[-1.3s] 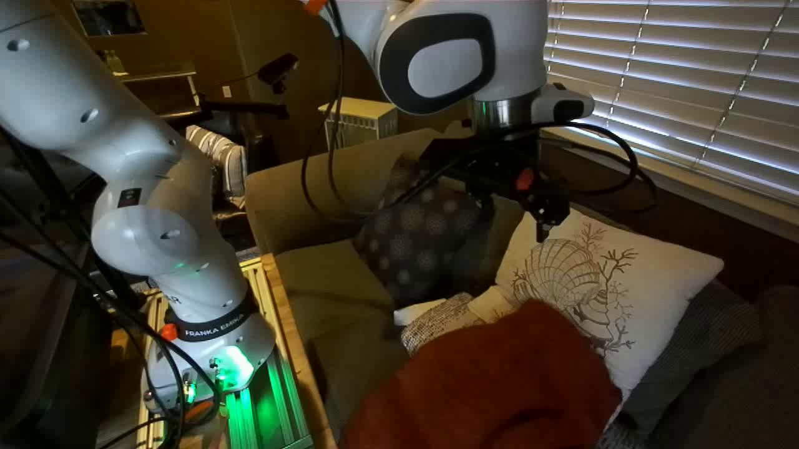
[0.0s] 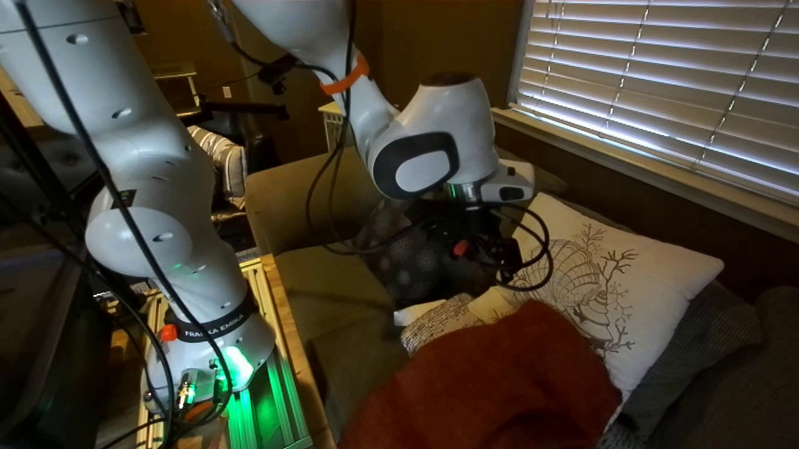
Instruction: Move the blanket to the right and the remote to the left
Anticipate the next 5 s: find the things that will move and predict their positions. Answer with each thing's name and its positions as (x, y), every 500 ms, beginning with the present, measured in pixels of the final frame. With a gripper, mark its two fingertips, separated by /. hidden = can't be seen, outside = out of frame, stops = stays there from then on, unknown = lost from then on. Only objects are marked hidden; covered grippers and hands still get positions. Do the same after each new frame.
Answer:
rust-red blanket: (492, 388) (492, 388) (492, 388) (492, 388) (492, 388) (492, 388) (492, 388) (492, 390) (493, 393) (496, 399) (499, 407)
gripper: (508, 279)/(477, 255) (520, 308)/(497, 282) (525, 313)/(502, 288) (512, 322)/(493, 296) (511, 327)/(491, 306) (514, 332)/(495, 312) (516, 336)/(503, 323) (513, 336)/(510, 333) (518, 340)/(516, 338) (541, 354)/(539, 352) (556, 380)/(553, 377)

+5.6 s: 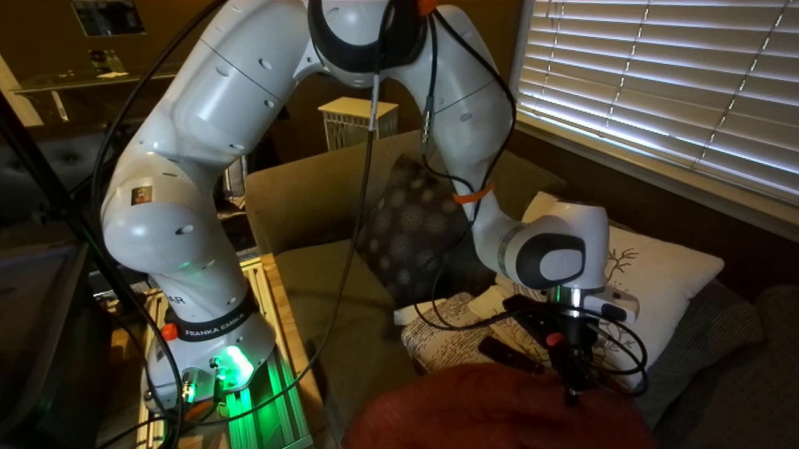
gripper: (572, 401)/(569, 398) (582, 416)/(578, 412) (585, 409)/(568, 387) (562, 393)/(536, 362) (528, 359)/(505, 331) (502, 324)/(486, 297) (510, 342)/(498, 314) (509, 364)/(501, 334) (513, 367)/(507, 337) (514, 369)/(510, 349) (512, 361)/(510, 349)

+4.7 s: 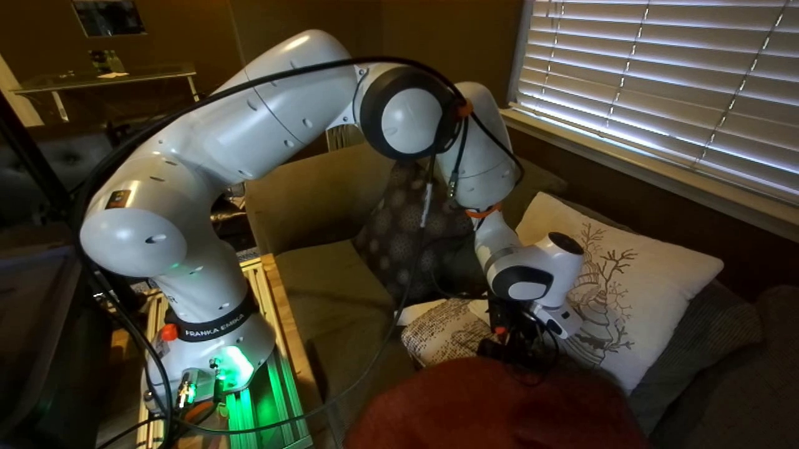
black remote control: (509, 357) (506, 354) (504, 353) (504, 353) (504, 353) (504, 354) (504, 355) (498, 352) (472, 344) (453, 331) (447, 319)
gripper: (514, 368)/(510, 349) (510, 353)/(509, 348) (505, 350)/(502, 340) (504, 357)/(497, 333) (508, 366)/(499, 337) (508, 365)/(500, 336) (504, 369)/(499, 349) (499, 365)/(492, 347) (473, 356)/(463, 339) (456, 342)/(442, 329) (454, 328)/(438, 318)

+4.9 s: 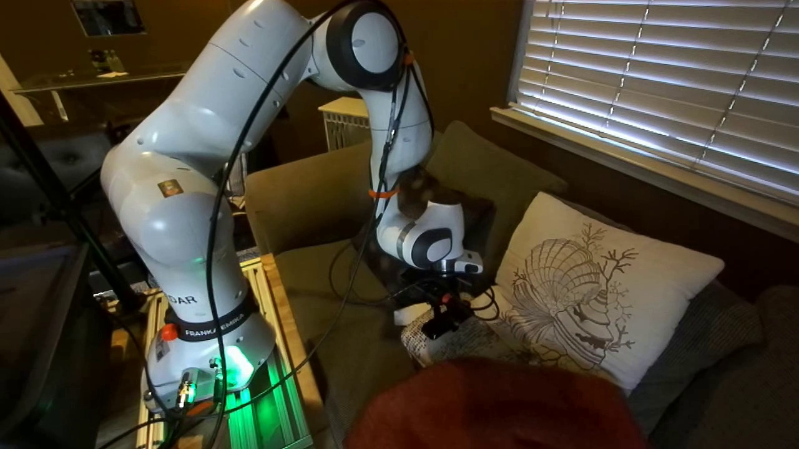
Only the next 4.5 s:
gripper: (454, 329)/(439, 319) (455, 323)/(439, 314) (461, 318)/(437, 306) (463, 318)/(437, 306) (463, 315)/(437, 303) (464, 308)/(438, 292) (468, 299)/(443, 279) (472, 293)/(448, 269) (486, 298)/(461, 271) (498, 314)/(472, 283)

